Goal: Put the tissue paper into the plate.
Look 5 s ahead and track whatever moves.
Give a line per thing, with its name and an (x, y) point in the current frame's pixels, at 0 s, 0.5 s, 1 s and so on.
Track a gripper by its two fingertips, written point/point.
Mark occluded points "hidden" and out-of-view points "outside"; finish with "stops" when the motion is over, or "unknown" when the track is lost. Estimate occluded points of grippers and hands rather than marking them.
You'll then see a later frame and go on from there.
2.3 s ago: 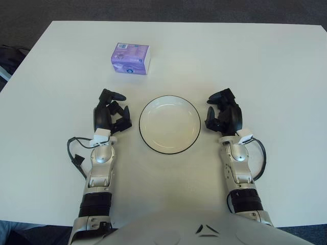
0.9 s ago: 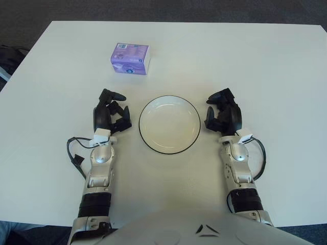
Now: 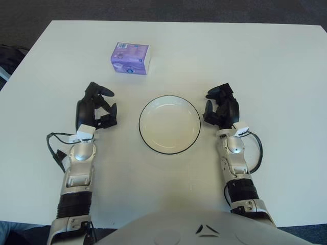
left gripper: (115, 104)/(114, 95) (109, 91)/(106, 81) (103, 84)/(101, 71) (100, 69)/(97, 55) (101, 54)/(98, 39) (115, 50)/(112, 38) (123, 52)/(119, 41) (123, 55)/(118, 42) (118, 53)/(111, 37) (110, 42)/(105, 7) (115, 44)/(109, 6)
right gripper: (209, 101)/(206, 96) (207, 99)/(204, 95) (206, 98)/(204, 94) (205, 97)/(203, 93) (203, 97)/(202, 93) (201, 96)/(200, 92) (200, 95)/(199, 91) (199, 95)/(198, 90) (198, 94)/(197, 90) stops

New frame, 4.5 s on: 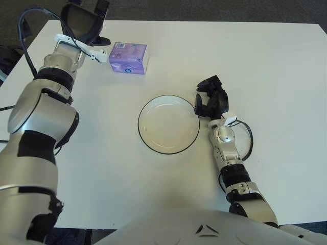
purple tissue pack: (131, 59) (131, 59) (131, 59) (131, 59) (130, 59) (127, 59) (125, 59) (121, 59) (122, 60) (128, 65) (133, 70)
left gripper: (110, 42)/(105, 7) (115, 44)/(109, 6) (122, 51)/(119, 15) (130, 59)/(129, 24) (131, 64)/(133, 33) (129, 69)/(132, 42) (126, 71)/(130, 47) (124, 71)/(126, 48) (127, 69)/(126, 49) (135, 71)/(134, 53) (141, 73)/(140, 57)

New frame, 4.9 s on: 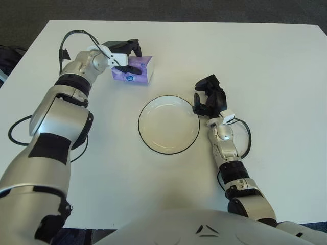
left gripper: (141, 72)/(140, 57) (140, 75)/(140, 59) (138, 78)/(140, 61) (135, 80)/(138, 62) (132, 81)/(137, 61) (131, 82)/(139, 58) (132, 77)/(142, 47) (133, 72)/(145, 37) (132, 69)/(146, 29) (121, 72)/(137, 39) (118, 80)/(133, 50)

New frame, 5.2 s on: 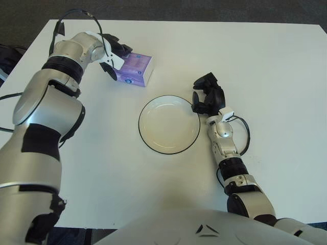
purple tissue pack: (132, 69) (134, 70) (134, 70) (136, 67) stops
left gripper: (117, 80)/(132, 50) (120, 83)/(136, 53) (123, 77)/(140, 44) (129, 71)/(146, 32) (132, 71)/(149, 31) (133, 74)/(150, 34) (130, 80)/(149, 43) (130, 83)/(147, 48) (130, 85)/(146, 51) stops

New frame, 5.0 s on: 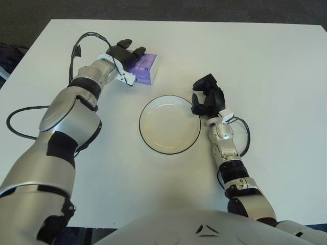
purple tissue pack: (138, 67) (139, 67) (139, 67) (140, 68) (140, 69) (140, 70) (139, 70) (139, 71) (136, 71) (132, 67) (128, 61)
left gripper: (132, 86)/(145, 49) (135, 85)/(146, 49) (136, 85)/(146, 51) (139, 86)/(146, 53) (141, 86)/(145, 55) (142, 87)/(144, 56) (143, 86)/(143, 56) (142, 85)/(143, 57) (141, 85)/(139, 57) (136, 82)/(133, 53) (133, 76)/(128, 46)

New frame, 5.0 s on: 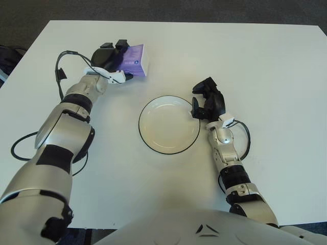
purple tissue pack: (128, 61) (132, 55) (144, 53) (160, 58) (165, 78) (166, 92) (160, 99) (159, 101) (158, 103) (158, 105) (160, 110)
left gripper: (133, 76)/(128, 46) (135, 72)/(132, 40) (144, 70)/(145, 37) (155, 75)/(163, 39) (155, 94)/(172, 59) (152, 106)/(177, 74) (145, 110)/(172, 83) (145, 112)/(171, 86) (144, 113)/(170, 88) (144, 114)/(171, 90) (146, 118)/(173, 94)

